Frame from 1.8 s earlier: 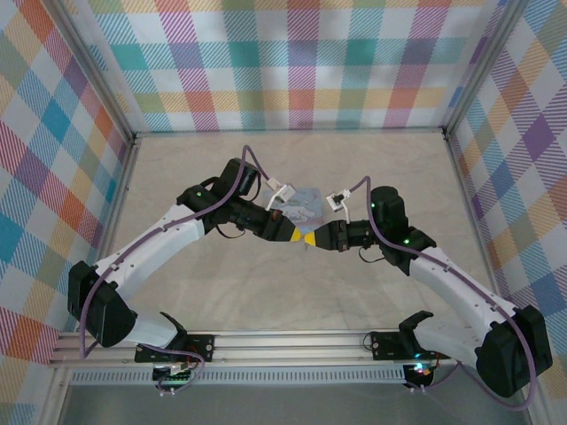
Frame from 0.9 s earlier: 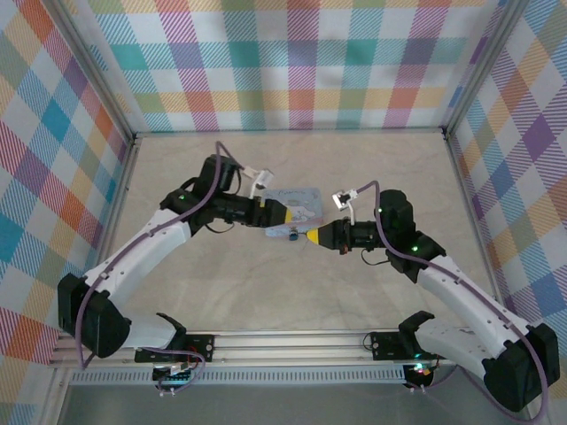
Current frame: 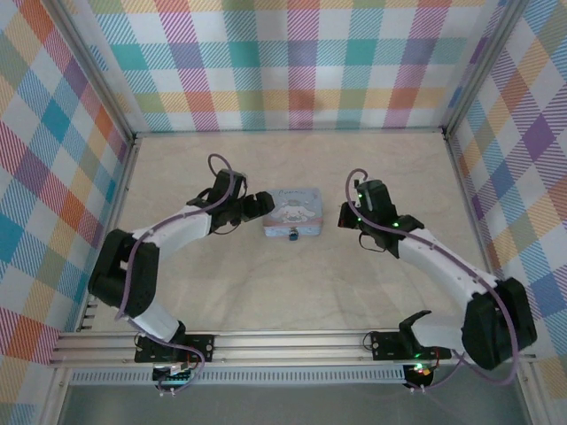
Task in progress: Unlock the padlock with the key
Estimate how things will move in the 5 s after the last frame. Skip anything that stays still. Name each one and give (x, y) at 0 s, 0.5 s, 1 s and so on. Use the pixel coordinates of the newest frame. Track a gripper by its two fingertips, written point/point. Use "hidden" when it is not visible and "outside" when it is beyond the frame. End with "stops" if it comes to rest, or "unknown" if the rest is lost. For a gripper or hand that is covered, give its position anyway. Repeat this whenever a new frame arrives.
light blue tin box: (292, 212) (291, 213) (290, 214) (289, 214) (289, 214) (292, 214) (300, 213) (306, 212) stops
small blue padlock: (293, 235) (290, 235) (286, 235) (284, 236) (284, 236) (288, 235) (297, 235) (305, 235) stops
robot's left gripper: (249, 212)/(269, 204) (261, 196)/(280, 188) (264, 191)/(283, 182) (244, 195)/(268, 186) (262, 231)/(284, 233) (276, 236)/(298, 243) (287, 234)/(305, 242) (301, 238)/(312, 244) (298, 235)/(315, 242) (300, 235)/(314, 242) (307, 234)/(318, 240)
robot's right gripper: (344, 209)/(344, 209) (337, 211)/(337, 211) (322, 221)/(322, 221) (332, 203)/(333, 203) (312, 170)/(313, 170) (306, 175)/(306, 175) (302, 182)/(302, 182) stops

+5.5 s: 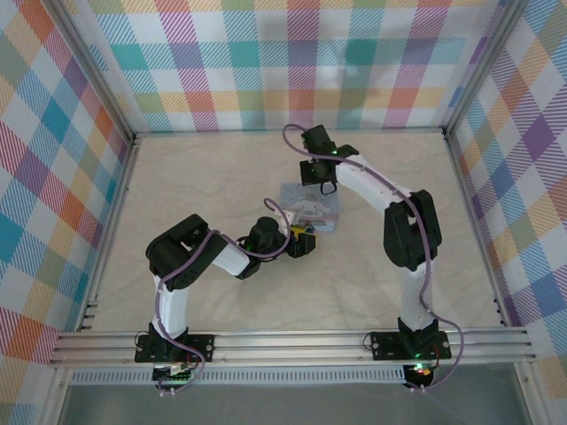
light blue tin box: (309, 207) (309, 207) (304, 204) (300, 202) (299, 201) (298, 202) (296, 202) (293, 203) (289, 203) (291, 200) (293, 198)
small blue padlock: (309, 229) (309, 229) (306, 227) (299, 220) (298, 220) (295, 220) (293, 220) (291, 220) (291, 220) stops
robot's left gripper: (304, 231)/(316, 236) (303, 231)/(316, 236) (306, 228)/(320, 233) (302, 225)/(310, 227) (302, 224)/(313, 226) (298, 225)/(304, 225) (295, 225)/(297, 225) (294, 228)/(296, 228) (295, 229)/(297, 229) (295, 226)/(297, 226) (296, 221)/(298, 220)
robot's right gripper: (314, 174)/(314, 174) (354, 195)/(354, 195) (340, 203)/(340, 203) (337, 206)/(337, 206) (335, 206)/(335, 206) (332, 207)/(332, 207) (331, 207)/(331, 207) (329, 208)/(329, 208) (322, 196)/(322, 196) (340, 203)/(340, 203) (334, 211)/(334, 211)

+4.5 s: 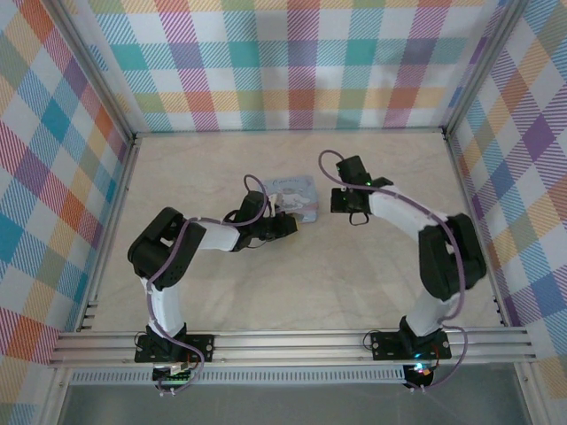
light blue tin box: (291, 200) (293, 198) (294, 197) (294, 195) (295, 192) (296, 190) (296, 190) (296, 189) (295, 187) stops
small blue padlock: (293, 218) (294, 216) (295, 214) (295, 212) (296, 209) (297, 208) (298, 207) (297, 207) (296, 205) stops
small silver key: hidden hidden (321, 212) (315, 217) (309, 221) (304, 223) (303, 219) (303, 216) (302, 213) (301, 210) (299, 209)
robot's left gripper: (295, 226)/(297, 226) (296, 221)/(298, 220) (298, 216)/(300, 215) (299, 211)/(300, 210) (300, 208)/(301, 207) (300, 208)/(302, 206) (301, 207)/(302, 206) (301, 207)/(302, 206) (301, 205)/(302, 204) stops
robot's right gripper: (340, 203)/(340, 203) (334, 211)/(334, 211) (328, 216)/(328, 216) (323, 219)/(323, 219) (313, 224)/(313, 224) (307, 225)/(307, 225) (307, 221)/(307, 221) (308, 219)/(308, 219) (307, 216)/(307, 216) (304, 213)/(304, 213) (301, 213)/(301, 213)

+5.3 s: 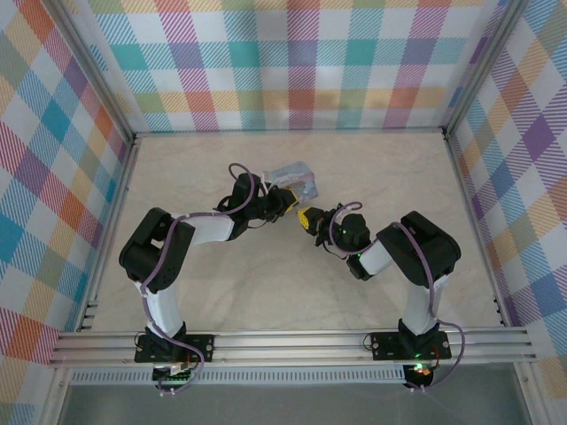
light blue tin box: (291, 184) (286, 180) (285, 181) (288, 186) (290, 195) (291, 204) stops
small blue padlock: (292, 201) (288, 197) (287, 197) (289, 203) (290, 213) (291, 222) (291, 222) (291, 222) hidden hidden hidden
small silver key: (298, 209) (293, 204) (291, 204) (292, 210) (294, 221) (296, 231) (295, 230) (295, 230) hidden hidden hidden
robot's left gripper: (297, 201)/(299, 200) (292, 196)/(293, 195) (292, 197)/(293, 195) (294, 207)/(295, 205) (296, 218)/(297, 216) stops
robot's right gripper: (300, 211)/(300, 211) (292, 202)/(292, 202) (293, 203)/(293, 203) (295, 211)/(295, 216) (310, 237)/(311, 244) (313, 234)/(318, 241) (314, 231)/(326, 232) (300, 239)/(312, 236) (291, 234)/(304, 229) (290, 232)/(302, 227) (289, 229)/(300, 225)

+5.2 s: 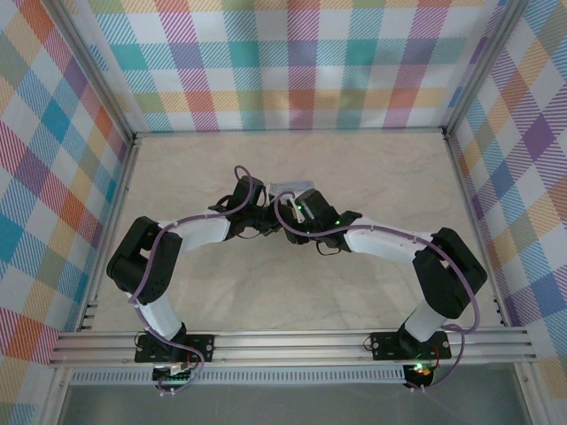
robot's left gripper: (294, 221)/(296, 220) (293, 221)/(295, 220) (291, 225)/(293, 224) (284, 235)/(291, 231) (272, 234)/(281, 229) (254, 221)/(265, 215) (259, 212)/(269, 207) (260, 207)/(270, 201) stops
robot's right gripper: (289, 229)/(299, 225) (293, 228)/(293, 228) (292, 232)/(292, 232) (290, 241)/(291, 241) (292, 243)/(292, 243) (294, 246)/(294, 246) (292, 244)/(292, 243) (295, 245)/(295, 244) stops

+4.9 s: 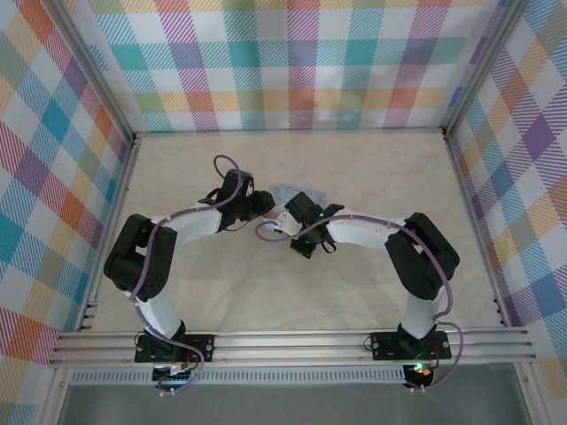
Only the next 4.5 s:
robot's left gripper: (263, 207)/(271, 202) (263, 207)/(270, 203) (264, 207)/(271, 203) (264, 207)/(271, 203) (264, 207)/(271, 203) (265, 206)/(272, 203) (265, 207)/(272, 203) (260, 206)/(269, 201) (244, 205)/(256, 197) (247, 216)/(259, 208)
robot's right gripper: (298, 243)/(298, 243) (299, 242)/(299, 242) (300, 242)/(300, 241) (299, 241)/(299, 241) (301, 242)/(301, 242) (300, 242)/(301, 242) (293, 238)/(293, 238) (289, 240)/(289, 240) (293, 237)/(293, 237) (307, 230)/(307, 230)

